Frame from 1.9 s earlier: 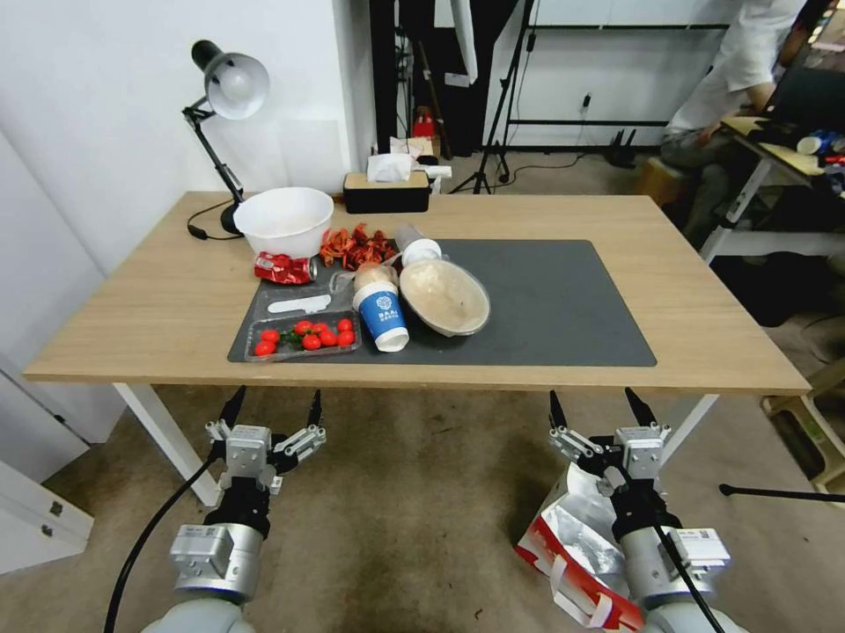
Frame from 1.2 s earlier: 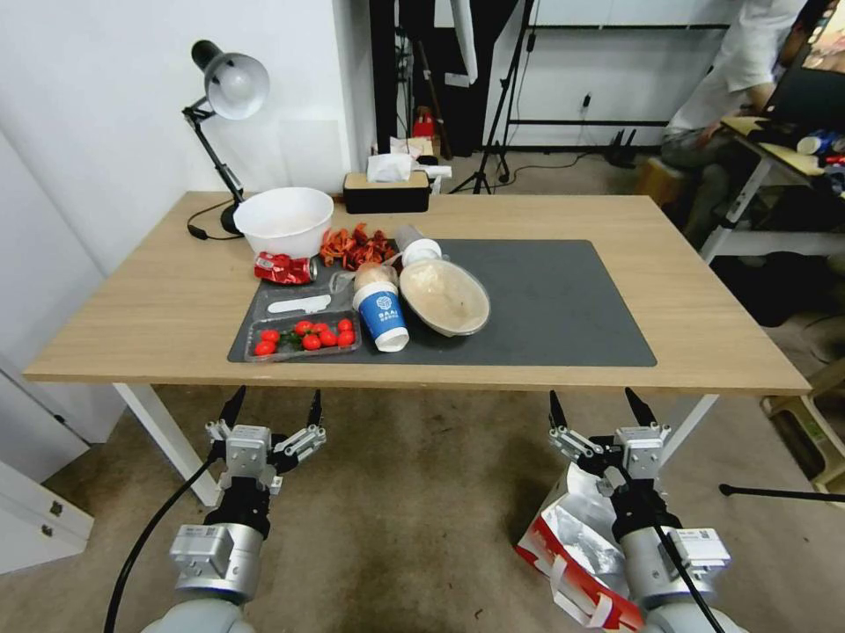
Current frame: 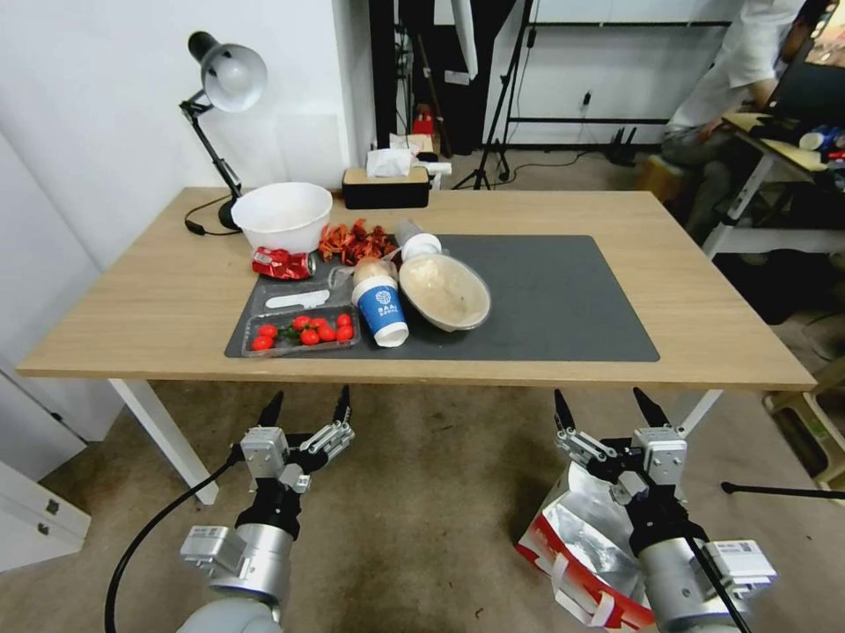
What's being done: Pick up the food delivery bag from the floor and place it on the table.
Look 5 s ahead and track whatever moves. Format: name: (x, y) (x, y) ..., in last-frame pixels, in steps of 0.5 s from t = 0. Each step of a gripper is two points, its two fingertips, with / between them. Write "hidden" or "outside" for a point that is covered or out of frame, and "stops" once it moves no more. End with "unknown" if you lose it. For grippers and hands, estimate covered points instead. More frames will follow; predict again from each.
red and white delivery bag: (599, 547) (603, 543) (607, 540) (610, 536) (613, 532) (617, 529) (621, 526) (625, 523) (629, 519) (633, 516) (637, 512)
robot's right gripper: (635, 390)/(559, 392) (632, 393)/(557, 395) (622, 395)/(549, 397) stops

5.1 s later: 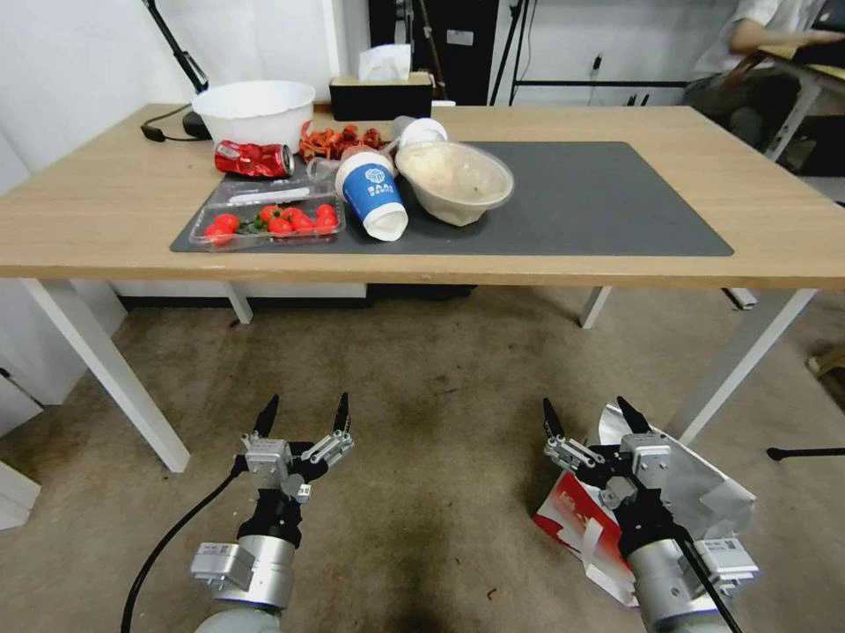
red and white delivery bag: (638, 512) (643, 508) (650, 505) (656, 502) (662, 499) (668, 494) (674, 490) stops
robot's right gripper: (618, 399)/(547, 401) (618, 403)/(547, 404) (617, 404)/(547, 405) (613, 405)/(544, 407) (613, 404)/(544, 406) (613, 404)/(544, 406) (613, 404)/(544, 407) (613, 405)/(544, 408) (668, 386)/(610, 413) (730, 385)/(681, 420) (740, 385)/(695, 419)

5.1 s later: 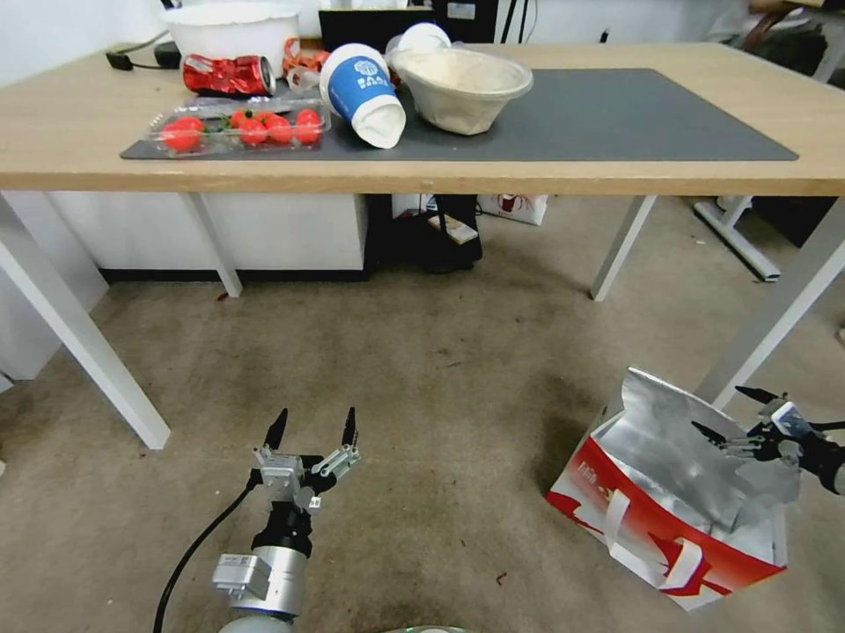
red and white delivery bag: (675, 491) (675, 491) (675, 491) (671, 492) (669, 494) (670, 496) (664, 506) (628, 529) (590, 507) (555, 493) (530, 496)
robot's left gripper: (290, 409)/(354, 408) (285, 410)/(349, 408) (289, 411)/(352, 409) (288, 413)/(351, 410) (285, 413)/(348, 410) (283, 412)/(347, 408) (280, 412)/(344, 408) (276, 411)/(342, 406) (275, 410)/(342, 405) (269, 406)/(335, 398) (265, 404)/(331, 396)
robot's right gripper: (738, 388)/(694, 422) (743, 423)/(704, 457) (766, 434)/(725, 467) (762, 447)/(720, 477) (750, 459)/(722, 476) (741, 466)/(735, 469) (722, 454)/(722, 454) (654, 430)/(653, 430) (632, 383)/(632, 383) (600, 366)/(600, 366) (580, 364)/(580, 364)

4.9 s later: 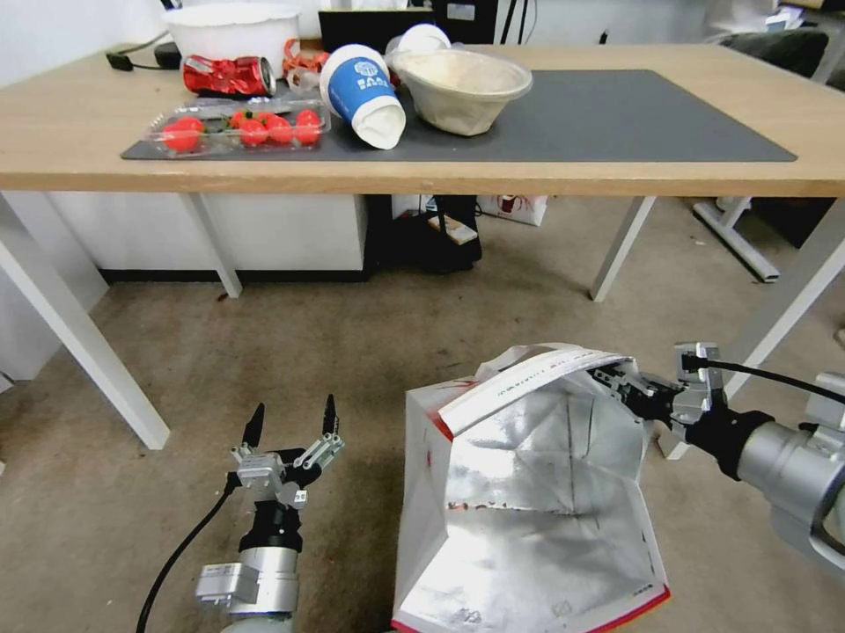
red and white delivery bag: (531, 493) (528, 508) (516, 524) (515, 529) (523, 524) stops
robot's left gripper: (266, 404)/(332, 396) (261, 403)/(328, 394) (261, 399)/(329, 390) (264, 394)/(332, 386) (261, 394)/(330, 386) stops
robot's right gripper: (583, 363)/(583, 363) (572, 372)/(572, 372) (558, 391)/(558, 391) (563, 399)/(562, 399) (565, 390)/(564, 391) stops

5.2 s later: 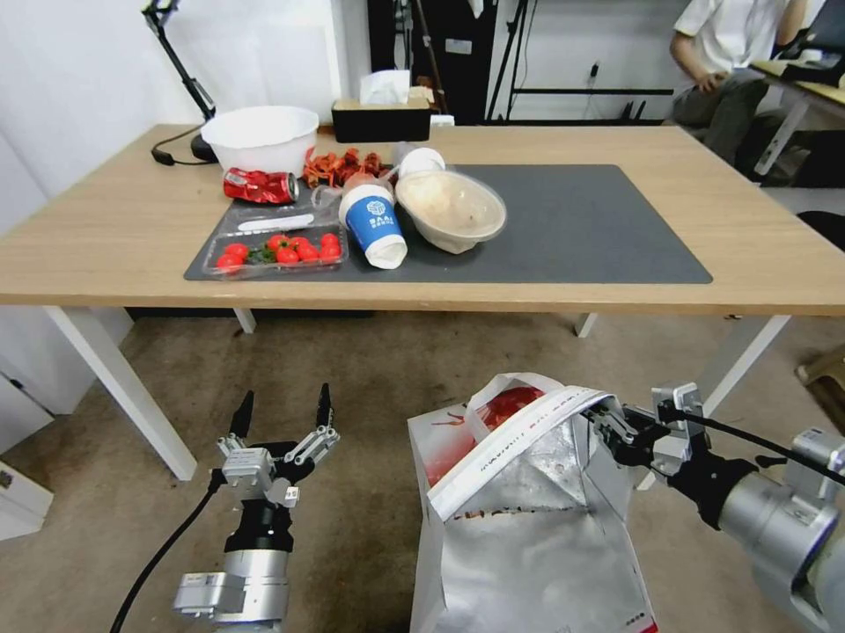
robot's right gripper: (568, 392)/(568, 392) (568, 391)/(568, 391) (566, 391)/(565, 391) (566, 392)/(566, 392) (567, 392)/(566, 392) (566, 395)/(566, 395) (564, 395)/(564, 395) (564, 394)/(564, 394) (561, 394)/(561, 394) (563, 395)/(563, 395) (547, 386)/(547, 386)

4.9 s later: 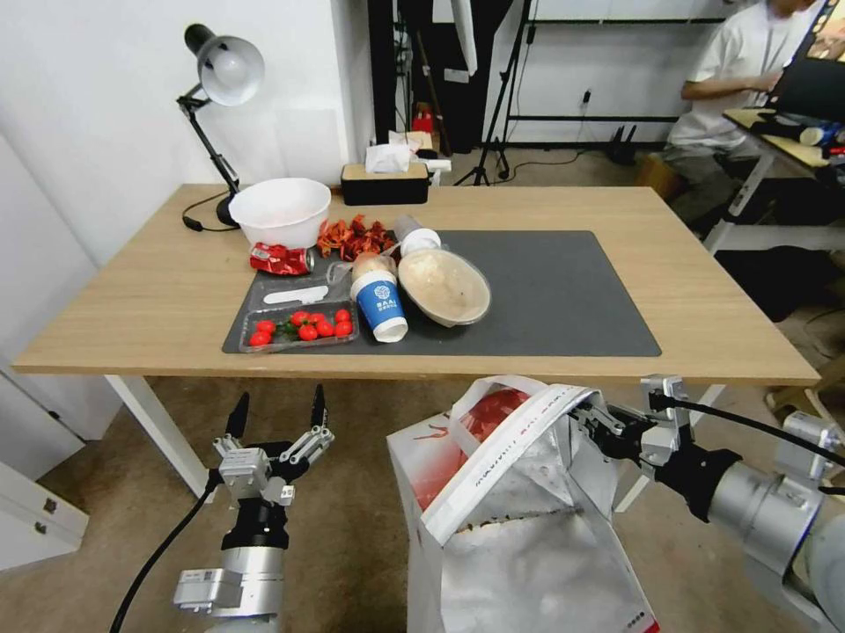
red and white delivery bag: (520, 526) (499, 512) (498, 494) (538, 394) (589, 274) (627, 263) (652, 254) (668, 245) (652, 240) (646, 236) (644, 235)
robot's right gripper: (548, 389)/(548, 389) (545, 364)/(545, 364) (543, 346)/(543, 346) (584, 264)/(584, 264) (718, 132)/(718, 132) (748, 136)/(748, 136) (792, 172)/(792, 172) (783, 227)/(783, 227) (748, 218)/(748, 218) (750, 213)/(749, 213) (763, 203)/(752, 180)

